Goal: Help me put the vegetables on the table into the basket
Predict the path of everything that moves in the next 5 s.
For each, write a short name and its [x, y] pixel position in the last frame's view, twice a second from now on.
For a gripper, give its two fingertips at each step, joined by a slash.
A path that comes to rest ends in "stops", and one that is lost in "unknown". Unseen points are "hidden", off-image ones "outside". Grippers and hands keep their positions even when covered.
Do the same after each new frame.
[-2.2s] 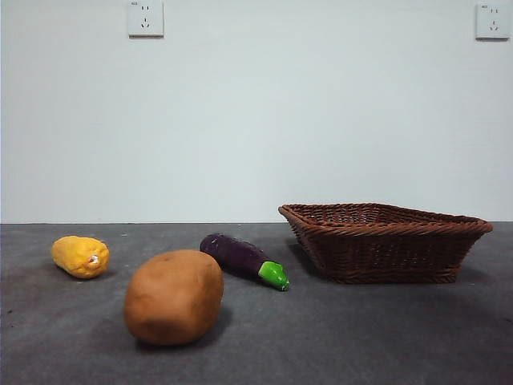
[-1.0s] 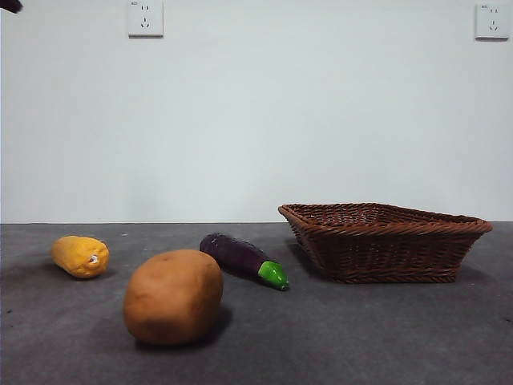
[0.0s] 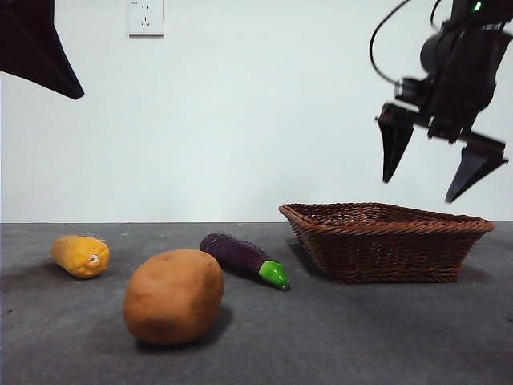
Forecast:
brown wicker basket: [386, 242] [386, 242] [386, 242] [391, 223] [404, 147] [409, 78] [409, 74] [410, 75] [410, 75] [396, 78] [373, 83]
yellow corn cob: [79, 257] [79, 257] [79, 257] [79, 257] [79, 257] [79, 257] [79, 257] [79, 256] [108, 201] [210, 70] [265, 26]
left gripper: [75, 99]/[83, 95] [75, 100]/[83, 96] [74, 101]/[82, 97] [63, 109]/[71, 105] [34, 148]/[54, 140] [15, 216]/[73, 191] [20, 257]/[106, 224] [31, 269]/[107, 248] [90, 207]/[121, 189] [194, 82]/[227, 60] [246, 62]/[294, 36]
right gripper: [386, 183]/[447, 202] [389, 218]/[434, 225] [414, 228]/[430, 230] [424, 212]/[431, 213] [443, 130]/[449, 131] [457, 58]/[463, 60] [458, 54]/[464, 55] [457, 56]/[463, 57] [456, 56]/[463, 57] [440, 59]/[447, 60] [412, 64]/[419, 65]

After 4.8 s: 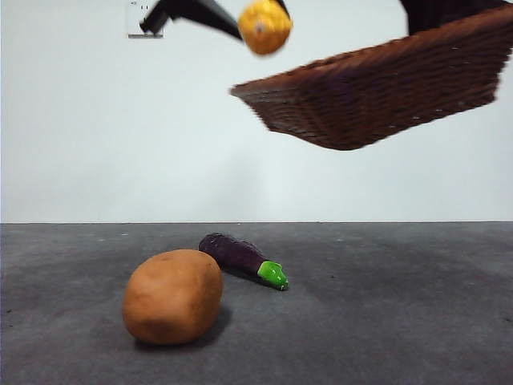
brown wicker basket: [380, 82] [362, 85] [398, 96] [419, 98] [431, 100] [424, 95] [379, 73] [356, 74] [411, 90] [446, 99] [444, 94]
yellow corn cob: [265, 26] hidden [318, 114] [341, 114] [354, 115] [355, 115] hidden hidden [358, 111] [371, 112] hidden
brown potato: [173, 298] [173, 298] [173, 298] [173, 298] [172, 298] [168, 268] hidden [331, 36] [378, 76] [413, 94] [415, 84]
left gripper: [248, 43]/[290, 21] [241, 93]/[300, 60] [156, 42]/[232, 7] [111, 200]/[218, 175] [129, 299]/[230, 296] [135, 265]/[212, 276] outside [273, 52]/[352, 12] [199, 48]/[280, 4] [176, 152]/[252, 113] [187, 243]/[257, 216]
right gripper: [422, 64]/[429, 65] [397, 64]/[404, 65] [427, 78]/[435, 79] [450, 81]/[456, 82] [462, 84]/[468, 85] [458, 80]/[464, 81] [424, 56]/[431, 57] [396, 54]/[404, 55] [445, 73]/[452, 74] [480, 85]/[486, 86] [482, 81]/[488, 82]

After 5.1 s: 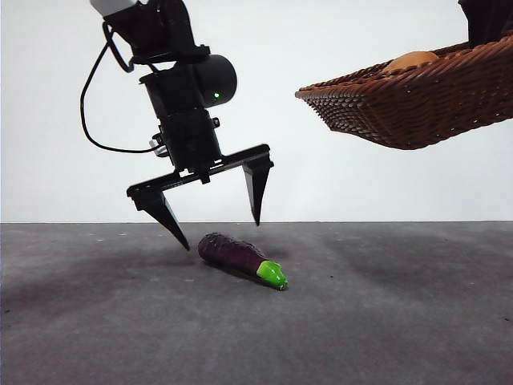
brown wicker basket: [441, 91] [441, 92] [438, 91] [371, 57] [339, 45] [363, 92] [374, 186] [388, 243] stops
brown potato: [413, 80] [414, 81] [414, 81] hidden hidden [337, 101] [340, 177] [356, 232] stops
purple eggplant with green stem: [243, 260] [237, 259] [241, 165] hidden hidden hidden hidden hidden hidden hidden hidden
left gripper: [189, 250]/[258, 225] [199, 266]/[243, 250] [224, 171]/[250, 159] outside [281, 52]/[337, 16] outside outside outside outside outside outside
right gripper: [479, 79]/[486, 79] [479, 79]/[486, 80] [477, 78]/[484, 79] [428, 45]/[435, 46] outside [405, 92]/[412, 93] [408, 171]/[414, 173] [419, 229]/[427, 230] [416, 232]/[426, 233] outside outside

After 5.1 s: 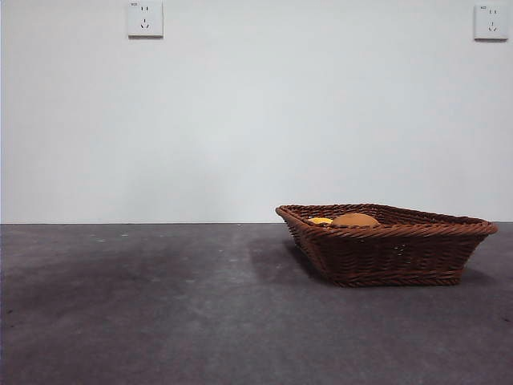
right gripper: outside outside outside outside [492, 41]/[495, 43] [473, 28]/[477, 30] outside outside outside outside outside

